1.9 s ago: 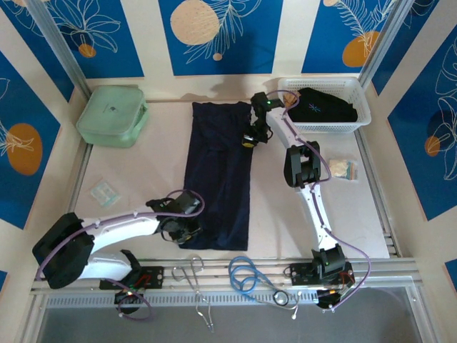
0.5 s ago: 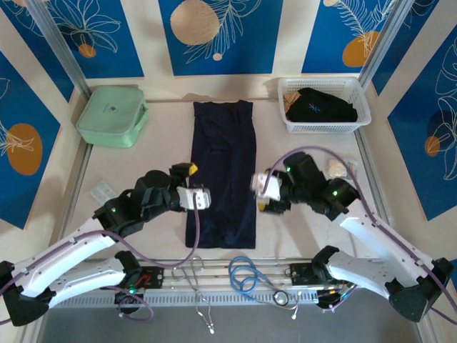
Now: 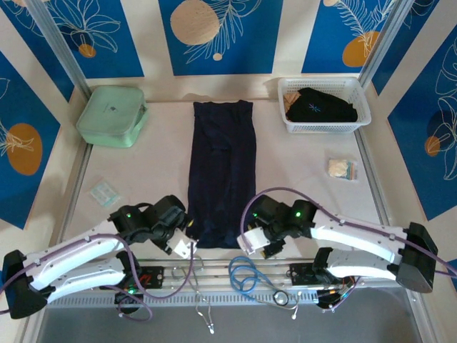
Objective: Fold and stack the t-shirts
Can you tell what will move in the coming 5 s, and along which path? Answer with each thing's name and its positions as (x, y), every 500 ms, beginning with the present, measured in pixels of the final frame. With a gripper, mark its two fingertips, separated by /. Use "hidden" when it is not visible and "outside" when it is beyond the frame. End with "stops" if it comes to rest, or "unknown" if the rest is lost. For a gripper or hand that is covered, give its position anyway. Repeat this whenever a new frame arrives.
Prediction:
dark navy t-shirt: (223, 177) (223, 177) (223, 177) (223, 177) (222, 177) (222, 178) (223, 174) (224, 163) (224, 154) (224, 153) (223, 150)
robot's left gripper: (185, 211)/(170, 225) (191, 223)/(175, 234) (191, 226)/(177, 236) (193, 227)/(181, 234) (188, 230)/(184, 233) (189, 229)/(188, 229) (186, 224)/(185, 225) (183, 180)/(182, 180) (187, 148)/(187, 149) (190, 144)/(189, 144) (189, 136)/(187, 142)
robot's right gripper: (266, 245)/(257, 226) (261, 248)/(254, 235) (258, 246)/(253, 237) (256, 244)/(253, 237) (254, 241)/(252, 238) (254, 239)/(254, 239) (257, 239)/(257, 239) (261, 192)/(261, 192) (262, 161)/(262, 161) (259, 154)/(259, 153) (255, 147)/(258, 142)

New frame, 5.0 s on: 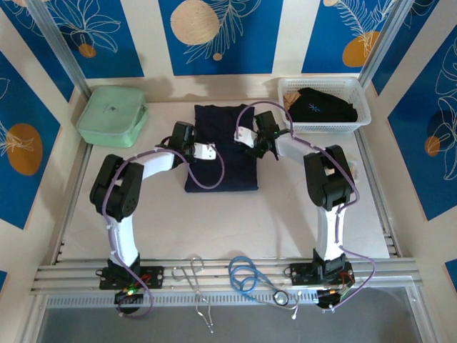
robot's left gripper: (189, 136)/(187, 142) (181, 109)/(182, 122) (181, 120)/(177, 140) (188, 173)/(172, 187) (189, 174)/(172, 188) (189, 179)/(174, 190) (191, 178)/(180, 186) (188, 179)/(179, 186) (185, 182)/(183, 183) (186, 176)/(186, 176) (184, 173)/(184, 173)
robot's right gripper: (255, 147)/(257, 142) (259, 135)/(266, 125) (263, 163)/(265, 145) (266, 199)/(259, 183) (265, 197)/(258, 183) (263, 194)/(259, 187) (259, 188)/(258, 187) (259, 188)/(258, 187) (257, 188)/(257, 188) (256, 188)/(256, 188) (259, 198)/(259, 197)

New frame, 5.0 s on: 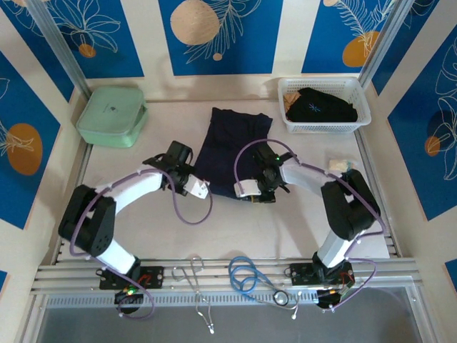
dark navy t-shirt: (230, 154) (227, 176) (225, 182) (225, 170) (226, 167) (226, 165) stops
robot's left gripper: (184, 173)/(183, 173) (181, 190)/(181, 190) (175, 193)/(175, 194) (180, 148)/(180, 148) (191, 131)/(191, 131) (198, 128)/(196, 135) (182, 91)/(185, 109) (121, 60)/(146, 79) (147, 132)/(165, 145) (171, 144)/(186, 154) (183, 145)/(196, 153)
robot's right gripper: (259, 198)/(259, 198) (260, 217)/(260, 217) (266, 212)/(266, 212) (270, 170)/(270, 170) (269, 151)/(269, 151) (268, 153)/(268, 150) (265, 128)/(273, 114) (293, 91)/(314, 85) (274, 162)/(292, 165) (258, 166)/(273, 169) (256, 170)/(269, 173)

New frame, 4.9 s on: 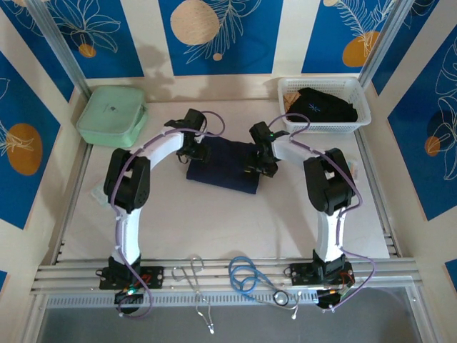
dark navy t-shirt: (226, 163) (226, 161) (228, 144) (228, 129) (228, 124) stops
robot's left gripper: (181, 144)/(195, 153) (193, 151)/(196, 153) (194, 147)/(194, 148) (195, 126)/(196, 126) (195, 122)/(196, 122) (184, 117)/(199, 123) (163, 71)/(189, 81) (126, 90)/(158, 99) (116, 161)/(145, 164) (122, 170)/(147, 173) (126, 158)/(151, 161)
robot's right gripper: (256, 169)/(270, 172) (256, 168)/(261, 170) (254, 154)/(254, 154) (256, 128)/(256, 128) (257, 124)/(257, 124) (251, 118)/(267, 121) (251, 80)/(275, 82) (265, 104)/(294, 102) (294, 158)/(320, 158) (299, 167)/(325, 169) (298, 169)/(321, 172)

